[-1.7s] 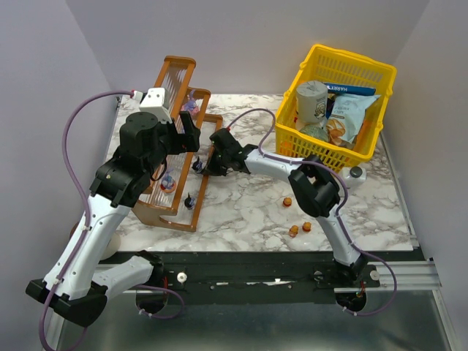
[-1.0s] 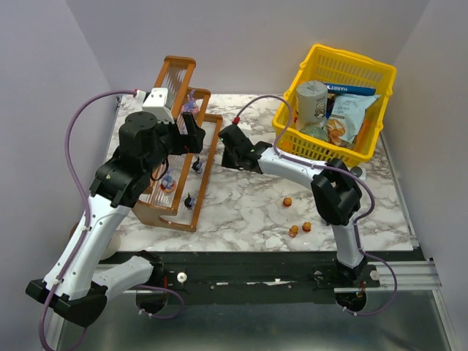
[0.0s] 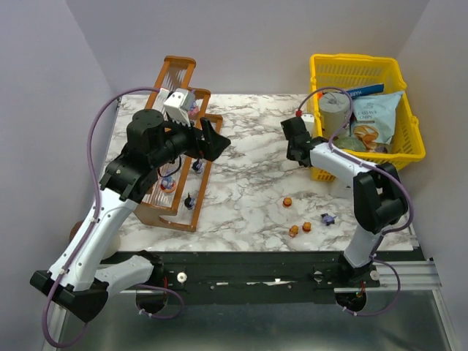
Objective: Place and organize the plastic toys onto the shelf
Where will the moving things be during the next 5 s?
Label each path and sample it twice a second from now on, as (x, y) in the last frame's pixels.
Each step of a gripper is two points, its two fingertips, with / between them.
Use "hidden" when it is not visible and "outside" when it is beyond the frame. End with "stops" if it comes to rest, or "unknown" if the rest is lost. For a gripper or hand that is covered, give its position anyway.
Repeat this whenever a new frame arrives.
yellow basket of groceries: (363, 116) (369, 117) stops
robot's left gripper: (208, 133)/(230, 141) (241, 151)/(261, 165) (285, 189)/(297, 212) (318, 217)/(326, 239) (326, 218)/(334, 235) (329, 215)/(335, 227) (328, 214)/(332, 222) (311, 185)/(317, 192) (275, 170)/(283, 174) (246, 163)/(254, 166) (228, 140)/(236, 142)
robot's right gripper: (297, 154)/(298, 154) (299, 146)/(304, 147) (296, 119)/(313, 124) (335, 129)/(356, 136) (348, 148)/(371, 155) (350, 157)/(374, 163) (349, 157)/(372, 163) (340, 153)/(362, 159) (317, 151)/(337, 157) (307, 151)/(326, 157) (307, 150)/(325, 156)

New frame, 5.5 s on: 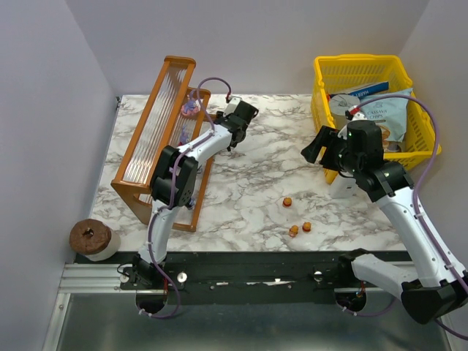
robot's left gripper: (213, 134)/(220, 136) (206, 134)/(214, 135) (204, 138)/(211, 139) (202, 138)/(209, 140) (201, 138)/(209, 140) (201, 138)/(209, 139) (201, 138)/(211, 140) (201, 134)/(215, 136) (214, 131)/(235, 135) (263, 156)/(282, 170) (271, 187)/(290, 194)
robot's right gripper: (304, 151)/(323, 156) (304, 151)/(323, 156) (303, 151)/(322, 157) (303, 152)/(322, 158) (303, 153)/(322, 159) (303, 154)/(321, 160) (303, 154)/(321, 160) (303, 155)/(321, 160) (303, 155)/(322, 161) (308, 158)/(331, 165) (323, 155)/(347, 166)

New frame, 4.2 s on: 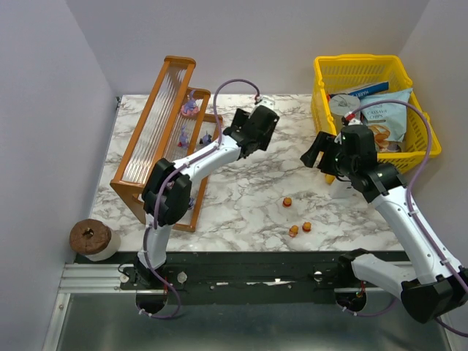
robot's left gripper: (236, 132)/(258, 140) (267, 169)/(285, 180) (272, 194)/(291, 198) (280, 200)/(296, 198) (284, 207)/(295, 204) (281, 204)/(291, 202) (282, 201)/(288, 200) (273, 182)/(280, 184) (211, 140)/(219, 142) (158, 151)/(167, 154) (144, 151)/(153, 153)
robot's right gripper: (303, 157)/(323, 163) (316, 152)/(339, 161) (326, 159)/(350, 172) (332, 167)/(356, 178) (332, 178)/(356, 187) (331, 181)/(355, 190) (330, 182)/(355, 190) (329, 180)/(353, 188) (325, 176)/(348, 183) (323, 179)/(346, 186) (322, 185)/(345, 190)

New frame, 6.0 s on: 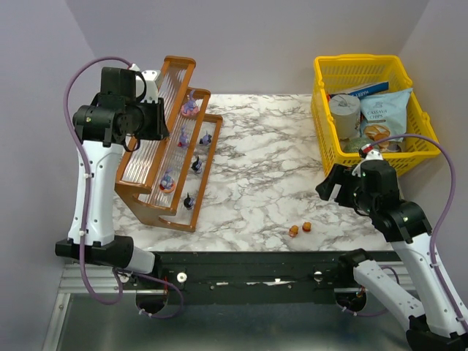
robot's left gripper: (160, 132)/(168, 133) (156, 125)/(163, 126) (154, 123)/(162, 123) (153, 120)/(161, 120) (151, 119)/(164, 118) (145, 110)/(165, 108) (132, 113)/(161, 110) (129, 115)/(159, 111) (132, 108)/(161, 104) (133, 103)/(162, 101) (133, 103)/(163, 101)
robot's right gripper: (318, 187)/(341, 192) (318, 187)/(340, 192) (317, 188)/(339, 193) (316, 189)/(339, 195) (315, 191)/(337, 197) (315, 191)/(337, 197) (306, 205)/(327, 208) (287, 225)/(306, 226) (285, 231)/(301, 236) (284, 230)/(299, 234) (285, 230)/(296, 233)

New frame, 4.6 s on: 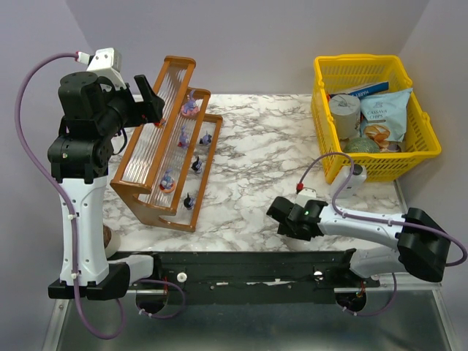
orange bear toy: hidden hidden hidden hidden (235, 191) hidden hidden hidden (233, 216) hidden hidden
robot's left gripper: (133, 103)/(162, 101) (134, 103)/(164, 101) (135, 106)/(165, 104) (134, 105)/(164, 103) (141, 106)/(169, 105) (145, 104)/(172, 103) (144, 102)/(172, 101) (143, 104)/(171, 104) (139, 109)/(168, 108) stops
robot's right gripper: (284, 230)/(299, 234) (286, 230)/(295, 232) (275, 218)/(282, 217) (239, 190)/(244, 185) (238, 217)/(241, 211) (234, 224)/(236, 218) (230, 226)/(234, 211) (231, 231)/(237, 214) (228, 223)/(233, 212) (223, 219)/(228, 211) (222, 221)/(230, 208)

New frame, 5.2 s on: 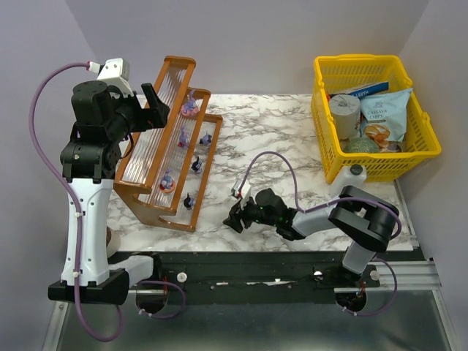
orange bear toy: hidden (232, 215) (216, 184) (177, 166) (153, 159) (143, 158) stops
robot's left gripper: (140, 109)/(168, 107) (140, 109)/(168, 107) (139, 111)/(167, 108) (127, 113)/(157, 109) (105, 109)/(137, 100) (80, 109)/(115, 96) (78, 110)/(114, 98) (78, 110)/(113, 98) (77, 110)/(113, 99) (77, 110)/(113, 99) (94, 106)/(129, 99)
robot's right gripper: (223, 222)/(230, 209) (227, 219)/(230, 213) (210, 189)/(214, 183) (173, 165)/(177, 157) (139, 167)/(143, 159) (138, 165)/(143, 158) (135, 165)/(140, 157) (134, 165)/(138, 157) (133, 168)/(141, 156) (133, 174)/(147, 151) (189, 151)/(215, 134)

